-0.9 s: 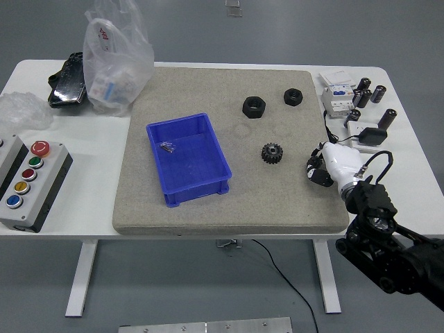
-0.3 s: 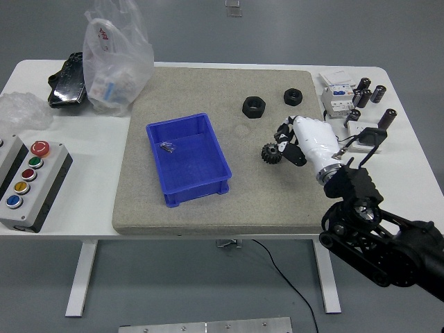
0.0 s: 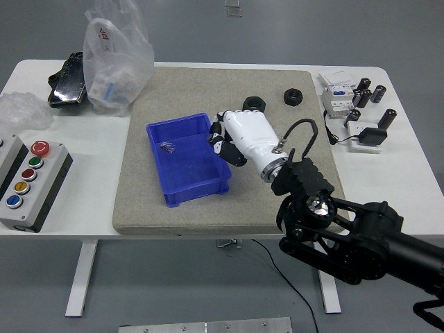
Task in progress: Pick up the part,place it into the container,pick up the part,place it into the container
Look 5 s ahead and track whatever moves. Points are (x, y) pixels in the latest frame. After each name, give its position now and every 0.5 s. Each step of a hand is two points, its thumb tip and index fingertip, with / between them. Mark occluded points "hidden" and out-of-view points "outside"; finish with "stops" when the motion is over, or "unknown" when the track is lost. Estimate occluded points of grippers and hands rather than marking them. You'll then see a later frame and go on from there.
small black gear: (217, 130) (172, 176) (172, 176) (172, 176) (172, 176) (172, 176) (172, 176) (172, 176) (172, 176) (166, 175) (163, 175)
large black gear: hidden (272, 153) (272, 153) (272, 153) (265, 152) (233, 145) (189, 154) (188, 162) (193, 166) (185, 172) (182, 174)
white and black robot hand: (212, 140)/(212, 131) (204, 162)/(199, 153) (262, 133)/(262, 120) (254, 163)/(276, 127) (249, 165)/(263, 138) (223, 160)/(229, 132) (185, 169)/(182, 140) (185, 178)/(182, 149) (191, 181)/(187, 153) (197, 163)/(194, 129) (232, 128)/(238, 101)

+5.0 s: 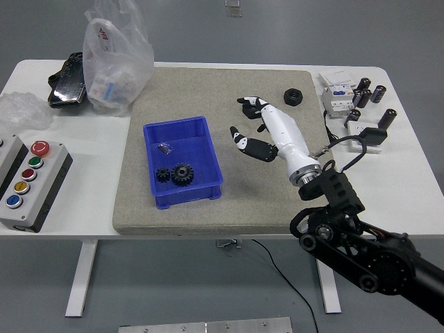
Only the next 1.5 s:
white and black robot hand: (232, 128)/(238, 101) (301, 117)/(305, 105) (335, 108)/(338, 100) (346, 106)/(349, 99)

